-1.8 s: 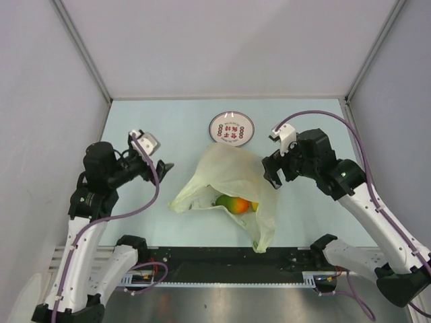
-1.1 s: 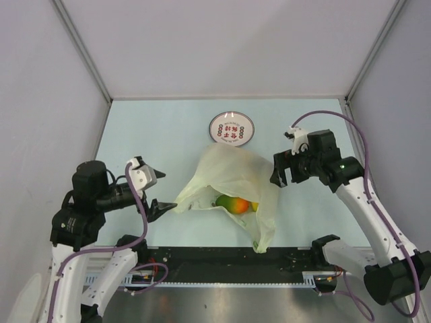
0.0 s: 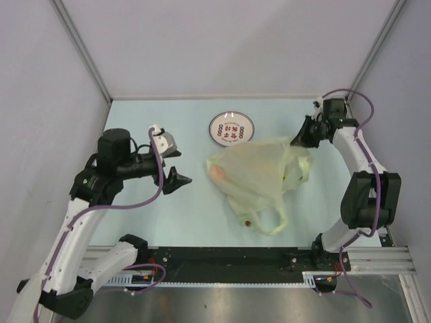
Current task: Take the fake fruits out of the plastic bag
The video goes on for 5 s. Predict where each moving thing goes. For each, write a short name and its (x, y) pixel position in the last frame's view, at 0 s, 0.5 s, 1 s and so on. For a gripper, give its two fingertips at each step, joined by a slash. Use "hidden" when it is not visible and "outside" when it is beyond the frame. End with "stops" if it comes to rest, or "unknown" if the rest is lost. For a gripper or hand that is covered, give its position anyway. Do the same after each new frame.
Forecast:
pale green plastic bag: (259, 178) (298, 144) (308, 142) (310, 143) (310, 143) (310, 143) (310, 143) (313, 141) stops
white plate with red pattern: (232, 129) (232, 129) (232, 129) (234, 128) (235, 127) (240, 127) (232, 164) (226, 194) (228, 211) (230, 215) (228, 216)
orange-red fake fruit: (218, 174) (263, 157) (272, 153) stops
robot's left gripper: (182, 155)/(192, 179) (199, 131)/(213, 142) (209, 136)/(220, 134) (215, 136)/(221, 133) (217, 141)/(223, 136) (224, 134)/(224, 134) (210, 170)/(210, 170) (201, 200)/(201, 200) (205, 209)/(205, 209) (208, 212)/(208, 212) (198, 209)/(210, 209)
robot's right gripper: (292, 144)/(292, 144) (318, 97)/(318, 97) (320, 102)/(337, 112) (315, 107)/(334, 114) (311, 114)/(330, 122) (310, 119)/(330, 126) (306, 121)/(327, 126) (308, 67)/(326, 74) outside/(344, 16) outside/(346, 15) (334, 3)/(339, 23)

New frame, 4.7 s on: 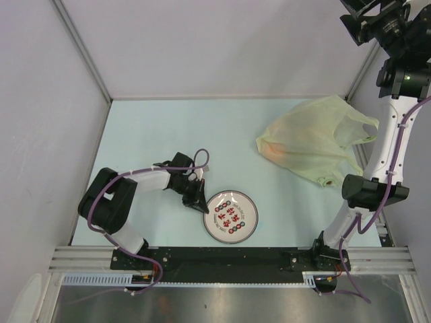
pale green plastic bag: (315, 141) (315, 141) (315, 141) (314, 141) (313, 140) (308, 138) (295, 135) (265, 138) (259, 138) (259, 138) (260, 131)
orange-red fake fruit: (275, 151) (275, 151) (275, 151) (275, 151) (275, 151) (272, 151) (266, 150) (254, 141) (247, 139) (246, 139) (248, 135)
robot's left gripper: (208, 212)/(208, 212) (188, 197)/(205, 197) (186, 168)/(203, 174) (195, 157)/(211, 168) (198, 161)/(213, 173) (189, 159)/(204, 170) (178, 155)/(195, 164) (164, 132)/(186, 140) (181, 134)/(199, 141) (199, 133)/(214, 136) (214, 135)/(214, 135)
robot's right gripper: outside/(343, 15) (327, 27)/(336, 43) (305, 113)/(324, 119) (359, 176)/(387, 177) (346, 167)/(370, 162) (320, 160)/(326, 156) (275, 144)/(275, 144) (207, 129)/(207, 129) (234, 123)/(251, 112) (264, 162)/(282, 147) (292, 160)/(292, 160)

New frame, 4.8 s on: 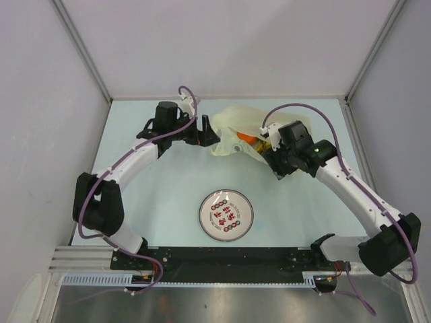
pale green plastic bag: (260, 137) (261, 122) (234, 101) (232, 127) (231, 128) (229, 128) (227, 125) (227, 124) (225, 126) (223, 125) (229, 123)
yellow banana bunch: (280, 149) (273, 131) (242, 104) (240, 134) (237, 134) (235, 132) (233, 131) (232, 130) (234, 129) (233, 131) (228, 173)
green and orange mango: hidden hidden (232, 104) (238, 141) (236, 140) (236, 139) (235, 139) (234, 141) stops
orange-red fake fruit: (246, 139) (250, 129) (199, 123) hidden hidden hidden hidden hidden hidden hidden hidden
dark red grape bunch: hidden (275, 127) hidden hidden hidden hidden (226, 122) hidden hidden hidden (230, 117)
robot's left gripper: (204, 136)/(219, 139) (211, 96)/(211, 96) (199, 66)/(199, 66) (194, 143)/(194, 143) (194, 149)/(194, 149) (192, 150)/(192, 150) (188, 150)/(188, 150) (187, 146)/(187, 146) (188, 145)/(188, 145) (189, 139)/(189, 139) (189, 135)/(189, 135)
robot's right gripper: (276, 172)/(288, 162) (283, 101)/(283, 101) (292, 73)/(292, 73) (284, 134)/(295, 129) (248, 127)/(252, 124) (236, 133)/(237, 131) (232, 127)/(240, 114) (237, 134)/(242, 124) (240, 131)/(244, 125) (244, 127)/(249, 121) (242, 163)/(244, 154)

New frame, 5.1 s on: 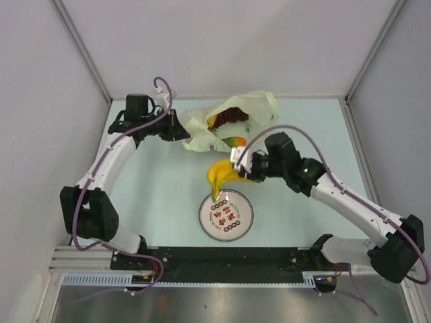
yellow banana bunch: (228, 178) (221, 206) (213, 207) (213, 210) stops
robot's left gripper: (190, 135)/(190, 135) (190, 140)/(190, 140) (190, 140)/(190, 140) (190, 140)/(190, 140) (190, 141)/(190, 141) (191, 144)/(191, 144) (191, 150)/(191, 150) (191, 149)/(191, 149) (190, 145)/(190, 145) stops
robot's right gripper: (240, 172)/(241, 164) (229, 193)/(227, 185) (219, 199)/(216, 192) (217, 202)/(214, 195) (218, 206)/(211, 190) (221, 204)/(213, 181) (225, 162)/(232, 139) (228, 144)/(235, 133) (225, 139)/(232, 123) (227, 147)/(232, 131) (230, 150)/(233, 139)

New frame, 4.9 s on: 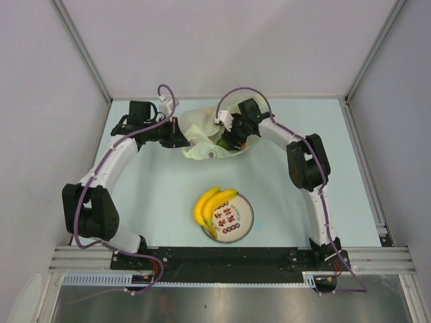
green and orange mango: (232, 143) (232, 132) (237, 181) (240, 214) (234, 213) (228, 215) (226, 215) (226, 214) (227, 214) (231, 221) (231, 219)
robot's left gripper: (189, 144)/(189, 144) (191, 144)/(191, 144) (191, 143)/(191, 143) (191, 146)/(191, 146) (190, 151)/(190, 151) (189, 153)/(189, 153) (188, 154)/(188, 154) (188, 154)/(188, 154) (189, 155)/(189, 155) (191, 162)/(191, 162) (189, 150)/(189, 150)
robot's right gripper: (229, 148)/(232, 137) (231, 139)/(236, 125) (240, 181)/(247, 169) (240, 219)/(239, 203) (234, 218)/(228, 204) (227, 222)/(220, 209) (224, 221)/(217, 207) (224, 221)/(216, 205) (227, 219)/(219, 201) (234, 189)/(234, 169) (235, 140)/(240, 131)

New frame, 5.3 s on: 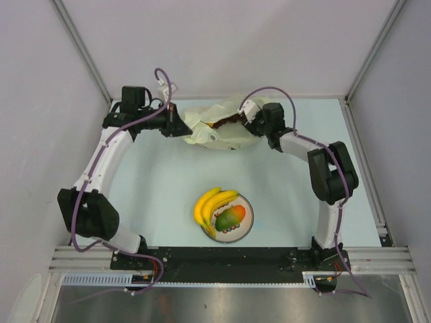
pale green plastic bag: (226, 124) (256, 128) (247, 135) (240, 135) (240, 137) (239, 134) (233, 129) (237, 137) (238, 140) (236, 137) (237, 135)
dark red grape bunch: (228, 120) (253, 124) (261, 134) hidden hidden hidden (237, 126) hidden hidden hidden hidden
small yellow fake fruit: (210, 123) hidden (249, 134) (248, 138) (248, 139) hidden (245, 130) hidden hidden hidden hidden
robot's left gripper: (192, 132)/(192, 132) (218, 138)/(218, 138) (209, 145)/(209, 145) (192, 150)/(192, 150) (196, 165)/(196, 165) (190, 150)/(190, 150) (183, 138)/(183, 138) (191, 157)/(191, 157) (192, 165)/(192, 165) (193, 164)/(193, 164) (189, 159)/(189, 159)
robot's right gripper: (251, 127)/(257, 119) (305, 128)/(316, 122) (264, 146)/(272, 138) (251, 145)/(262, 138) (244, 145)/(254, 138) (239, 130)/(252, 123) (240, 128)/(254, 121) (226, 145)/(234, 136) (226, 145)/(239, 133) (223, 144)/(236, 131) (225, 140)/(236, 129)

